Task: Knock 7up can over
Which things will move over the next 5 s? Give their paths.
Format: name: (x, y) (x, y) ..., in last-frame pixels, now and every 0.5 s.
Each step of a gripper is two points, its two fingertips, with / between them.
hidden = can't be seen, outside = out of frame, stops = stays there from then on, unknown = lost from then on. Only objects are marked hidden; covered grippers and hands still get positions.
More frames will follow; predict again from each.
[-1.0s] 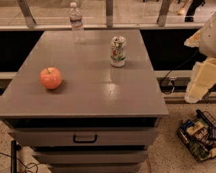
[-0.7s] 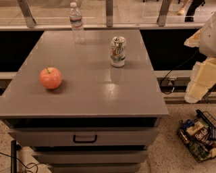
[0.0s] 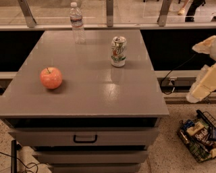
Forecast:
white robot gripper with yellow fingers: (190, 99)/(193, 48) (182, 93)/(194, 49) (174, 86)/(195, 50) (163, 78)/(183, 45) (152, 71)/(171, 41) (142, 70)/(159, 40) (133, 68)/(150, 41) (124, 66)/(140, 40) (116, 65)/(132, 40) (110, 63)/(125, 41) (106, 59)/(116, 45)

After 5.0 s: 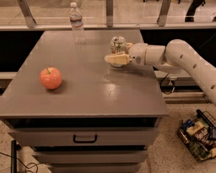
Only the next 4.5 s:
7up can: (118, 52) (118, 45) (117, 32) (116, 31) (114, 36) (113, 43) (112, 52) (112, 59) (111, 64) (111, 64)
white robot gripper with yellow fingers: (106, 59)/(116, 45) (106, 52)/(116, 38) (107, 42)/(115, 24) (112, 45)/(112, 23) (116, 51)/(109, 30) (118, 58)/(107, 38) (118, 65)/(105, 46) (118, 71)/(104, 54) (118, 75)/(104, 58) (118, 75)/(104, 58)

